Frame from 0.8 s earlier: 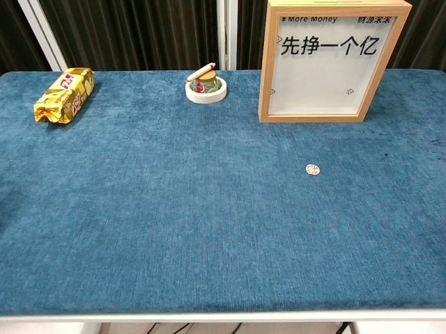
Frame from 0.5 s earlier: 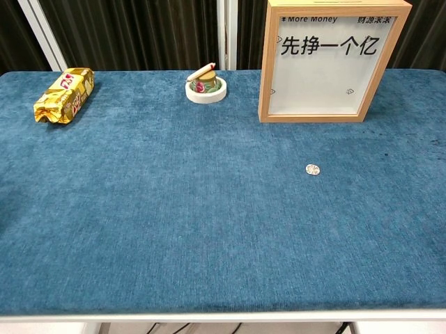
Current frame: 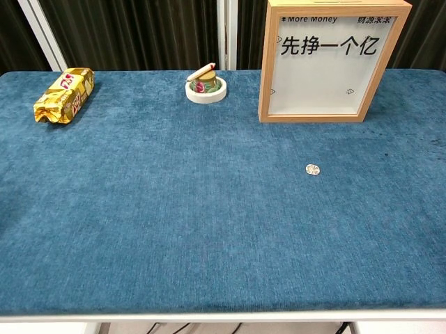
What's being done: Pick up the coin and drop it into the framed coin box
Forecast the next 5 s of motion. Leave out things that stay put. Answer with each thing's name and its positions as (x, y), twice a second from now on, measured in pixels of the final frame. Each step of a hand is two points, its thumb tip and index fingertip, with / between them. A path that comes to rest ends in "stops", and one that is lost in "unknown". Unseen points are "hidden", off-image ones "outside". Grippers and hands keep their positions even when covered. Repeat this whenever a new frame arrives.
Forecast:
silver coin: (313, 170) (313, 170) (313, 170) (313, 170) (313, 170) (312, 170) (313, 170) (313, 169) (317, 172) (322, 173) (323, 174)
white and black robot hand: outside outside (372, 171)/(330, 108) (345, 181)/(314, 138) (334, 183)/(316, 160) (327, 182)/(311, 166) (325, 181)/(310, 167) (323, 180)/(308, 168) (322, 177)/(314, 172) (324, 176)/(319, 173) (323, 176)/(316, 168)

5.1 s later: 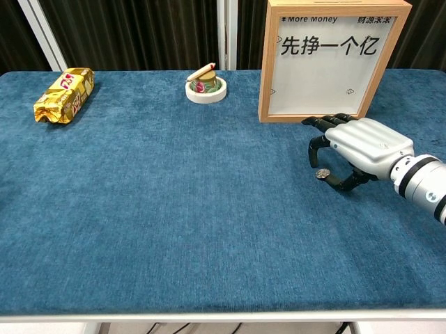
silver coin: (323, 174) (320, 173) (321, 171) (323, 168) (335, 64) (343, 2) hidden hidden hidden (342, 1) hidden
white and black robot hand: (323, 176)/(314, 166) (320, 175)/(315, 171) (321, 173)/(320, 170) (323, 170)/(322, 166) (338, 66)/(334, 63) (346, 3)/(341, 1) outside outside outside (346, 2)/(340, 0) (346, 3)/(341, 0)

